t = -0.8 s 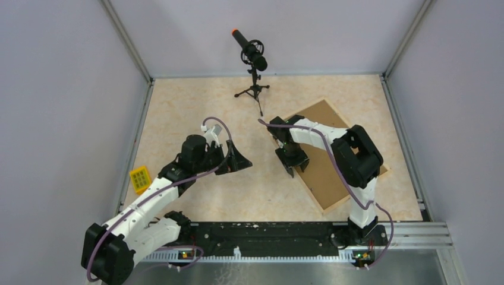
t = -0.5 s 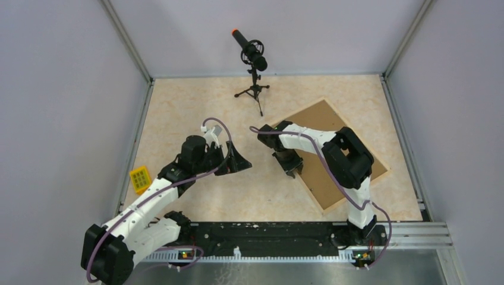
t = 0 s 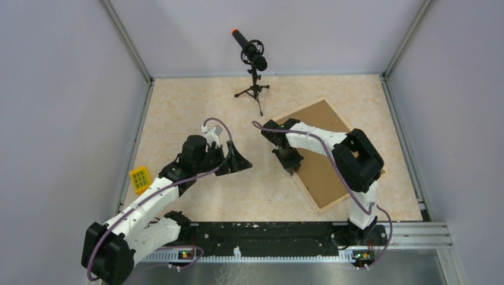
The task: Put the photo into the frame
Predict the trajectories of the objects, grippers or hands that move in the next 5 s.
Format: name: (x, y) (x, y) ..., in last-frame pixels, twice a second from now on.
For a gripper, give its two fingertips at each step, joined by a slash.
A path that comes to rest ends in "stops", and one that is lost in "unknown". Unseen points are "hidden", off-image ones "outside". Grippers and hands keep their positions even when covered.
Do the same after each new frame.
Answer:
white picture frame with photo: (324, 151) (317, 150) (315, 150) (314, 151) (313, 151) (313, 151) (313, 150) (323, 140) (319, 110) (322, 112) (304, 132)
robot's left gripper: (237, 168)/(251, 165) (259, 160)/(267, 148) (278, 151)/(283, 144) (279, 149)/(282, 145) (279, 147)/(281, 144) (279, 147)/(281, 143) (279, 145)/(282, 141) (249, 128)/(259, 119) (228, 145)/(239, 138) (228, 149)/(239, 142) (231, 158)/(243, 150)
robot's right gripper: (294, 173)/(295, 172) (287, 164)/(288, 164) (283, 164)/(284, 164) (278, 164)/(297, 156) (280, 175)/(298, 161) (289, 173)/(297, 166) (290, 170)/(293, 167) (306, 149)/(311, 146) (319, 93)/(324, 93) (347, 105)/(351, 107) (331, 153)/(334, 155)

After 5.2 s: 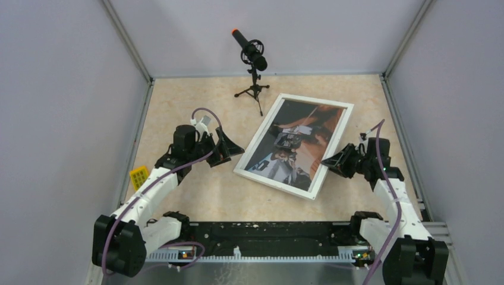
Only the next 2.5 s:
white picture frame with photo: (296, 141) (280, 160) (270, 161) (250, 155) (246, 153) (245, 152)
robot's left gripper: (231, 158)/(243, 150) (231, 158)/(243, 150) (229, 158)/(242, 150) (220, 144)/(235, 138) (192, 114)/(212, 111) (143, 86)/(168, 92)
robot's right gripper: (324, 164)/(326, 166) (305, 187)/(308, 191) (285, 193)/(294, 199) (242, 194)/(255, 197) (239, 157)/(258, 152) (307, 103)/(333, 88)

